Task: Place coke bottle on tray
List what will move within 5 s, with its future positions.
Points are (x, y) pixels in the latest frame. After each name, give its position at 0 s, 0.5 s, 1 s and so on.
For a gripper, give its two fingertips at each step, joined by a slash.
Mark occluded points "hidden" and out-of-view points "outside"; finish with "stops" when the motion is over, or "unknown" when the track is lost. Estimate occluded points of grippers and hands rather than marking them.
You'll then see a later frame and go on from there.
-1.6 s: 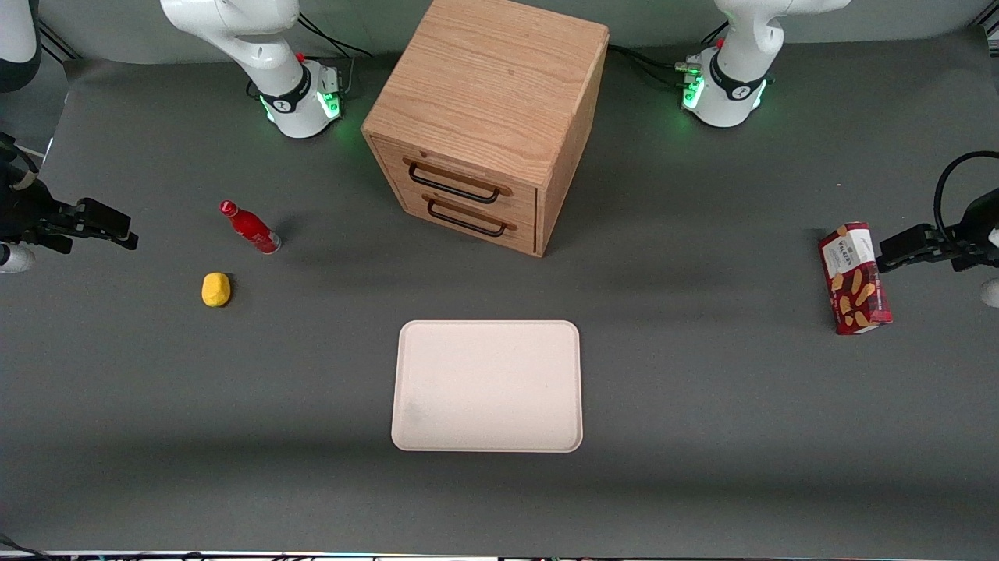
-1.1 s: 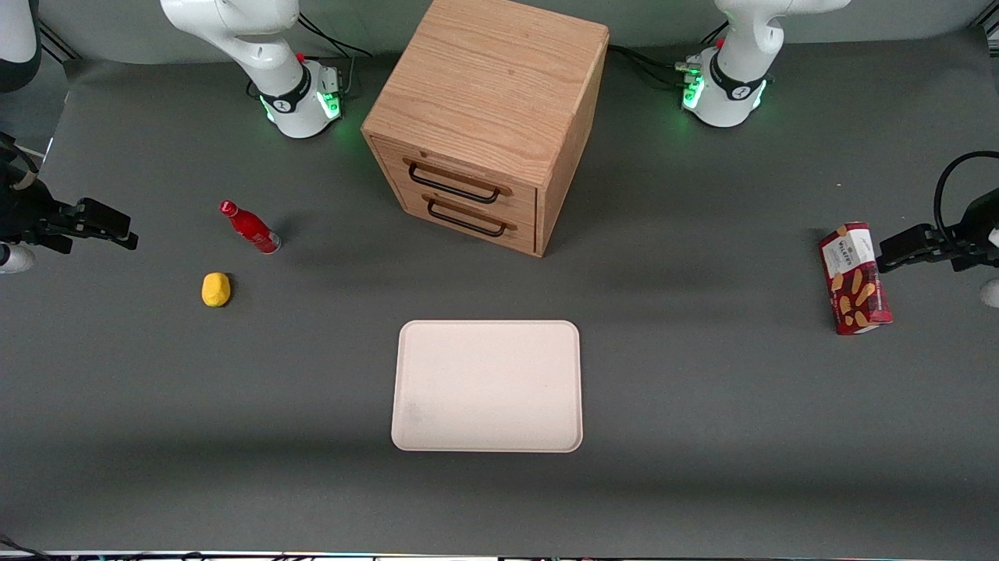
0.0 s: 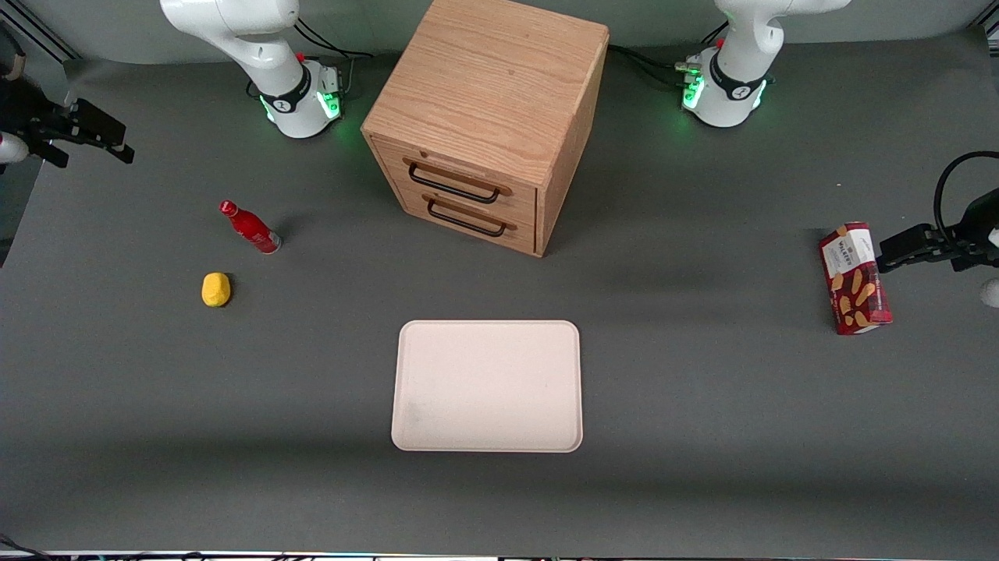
gripper: (71, 163)/(131, 159) (93, 141)/(149, 137) (115, 163)/(168, 159) (150, 199)/(198, 196) (185, 222)/(229, 220) (207, 220)/(248, 218) (215, 215)/(255, 213) (216, 212)/(255, 211) (224, 214)/(249, 213) (229, 215)/(243, 214) (213, 218)/(228, 217)

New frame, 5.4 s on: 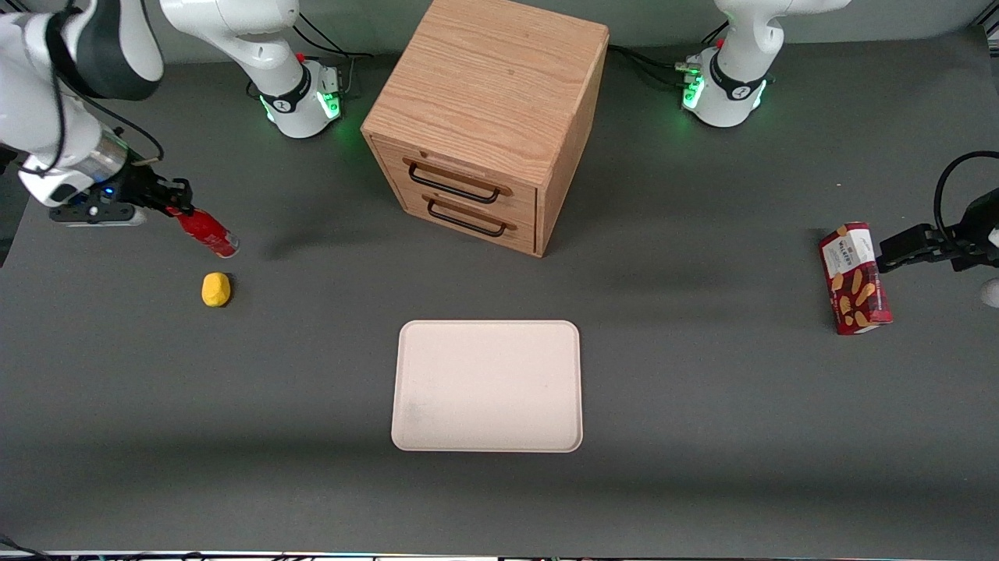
red coke bottle: (204, 231) (158, 215) (128, 203) (161, 262) (259, 307) (357, 318) (383, 349) (401, 376) (413, 386) stops
gripper: (176, 213)/(192, 213) (120, 195)/(138, 195) (81, 181)/(101, 180) (112, 243)/(133, 239) (218, 302)/(238, 298) (337, 299)/(357, 299) (355, 331)/(374, 332) (382, 362)/(400, 363) (398, 374)/(414, 375) stops

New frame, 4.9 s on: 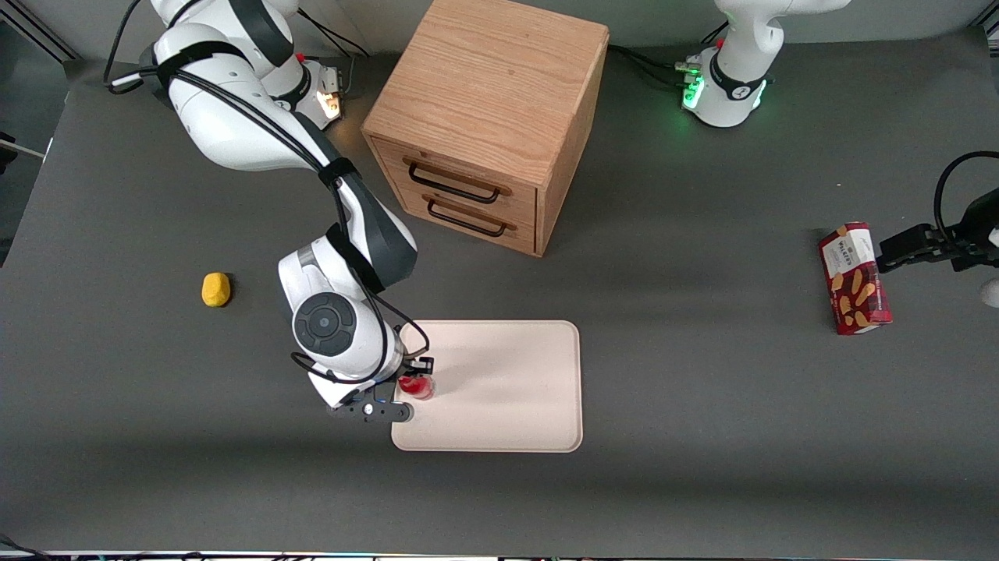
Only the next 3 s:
gripper: (396, 371)/(416, 373) (370, 367)/(419, 371) (306, 323)/(362, 330) (211, 265)/(274, 270) (126, 238)/(190, 236) (96, 240)/(157, 239) (80, 250)/(142, 249)

